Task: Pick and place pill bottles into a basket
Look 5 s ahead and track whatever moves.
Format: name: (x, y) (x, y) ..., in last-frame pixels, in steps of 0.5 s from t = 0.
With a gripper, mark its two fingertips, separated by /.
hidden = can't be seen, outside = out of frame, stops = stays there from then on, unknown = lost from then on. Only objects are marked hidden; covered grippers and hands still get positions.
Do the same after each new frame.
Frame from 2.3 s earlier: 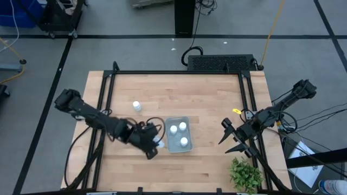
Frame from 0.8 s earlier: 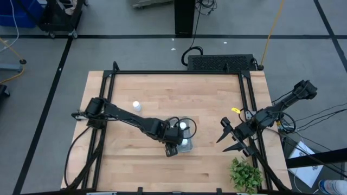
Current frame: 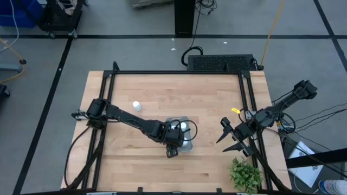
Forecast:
white pill bottle: (137, 106) (137, 106) (137, 106) (137, 106) hidden (137, 106) (137, 106) (137, 106) (137, 106) (137, 106) (129, 113)
robot's left gripper: (174, 138)/(175, 144) (175, 139)/(176, 145) (175, 140)/(176, 147) (170, 134)/(171, 143) (152, 107)/(156, 115) (137, 85)/(143, 91) (134, 93)/(141, 96) (134, 98)/(140, 101) (133, 100)/(140, 103) stops

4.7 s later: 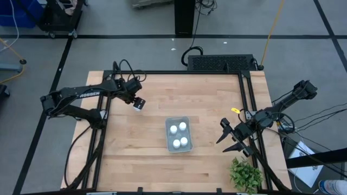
white pill bottle: (137, 106) (124, 116) (113, 121) (111, 123) (114, 123) (118, 122) (119, 122) (121, 123) hidden hidden hidden
robot's left gripper: (134, 100)/(140, 103) (132, 103)/(138, 106) (132, 107)/(138, 111) (117, 115)/(125, 118) (116, 119)/(124, 120) (116, 119)/(124, 120) (115, 119)/(124, 120) (115, 123)/(123, 124) (120, 125)/(126, 126) (129, 122)/(135, 124) (159, 123)/(162, 127)
robot's right gripper: (223, 151)/(217, 143) (223, 151)/(217, 143) (222, 151)/(216, 144) (222, 152)/(216, 144) (222, 152)/(216, 144) (223, 152)/(217, 144) (222, 152)/(216, 144) (222, 152)/(216, 144) (222, 152)/(216, 144) (222, 152)/(216, 144) (208, 136)/(206, 129)

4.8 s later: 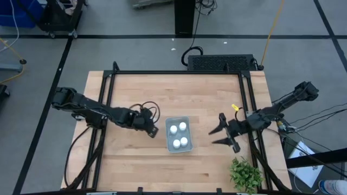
white pill bottle: hidden hidden (169, 128) (170, 131) (170, 130) (169, 131) (169, 131) (170, 131) (171, 130) (172, 129) (175, 122)
robot's left gripper: (149, 123)/(154, 126) (167, 125)/(169, 130) (169, 128)/(170, 134) (169, 130)/(170, 136) (170, 130)/(171, 136) (169, 129)/(170, 135) (168, 130)/(169, 136) (170, 131)/(171, 137) (170, 131)/(170, 137) (169, 128)/(171, 135) (165, 125)/(167, 135)
robot's right gripper: (213, 143)/(210, 135) (198, 132)/(197, 125) (185, 129)/(184, 122) (178, 130)/(175, 122) (176, 134)/(173, 127) (173, 133)/(171, 126) (172, 132)/(170, 124) (171, 134)/(169, 126) (170, 132)/(169, 126) (172, 131)/(170, 126) (178, 122)/(178, 117)

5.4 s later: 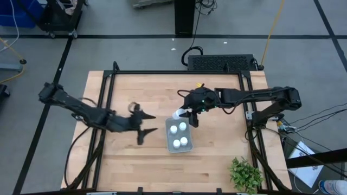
white pill bottle: (179, 114) (177, 115) (177, 119) (176, 121) (177, 123) stops
robot's left gripper: (157, 118)/(159, 129) (150, 117)/(150, 127) (150, 118)/(150, 128) (150, 118)/(150, 128) (150, 119)/(150, 129) (150, 119)/(150, 129) (150, 116)/(151, 126) (152, 122)/(152, 132) (148, 123)/(147, 132) (145, 114)/(145, 124) (143, 107)/(143, 115)
robot's right gripper: (179, 115)/(180, 110) (176, 117)/(177, 112) (177, 121)/(177, 116) (176, 122)/(176, 117) (176, 124)/(176, 119) (176, 126)/(176, 121) (176, 125)/(176, 118) (185, 128)/(185, 121) (207, 140)/(204, 133) (219, 136)/(215, 129) (224, 132)/(221, 125)

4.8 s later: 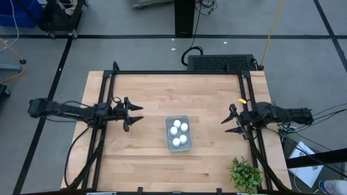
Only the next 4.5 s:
robot's left gripper: (143, 109)/(144, 117) (141, 102)/(143, 111) stops

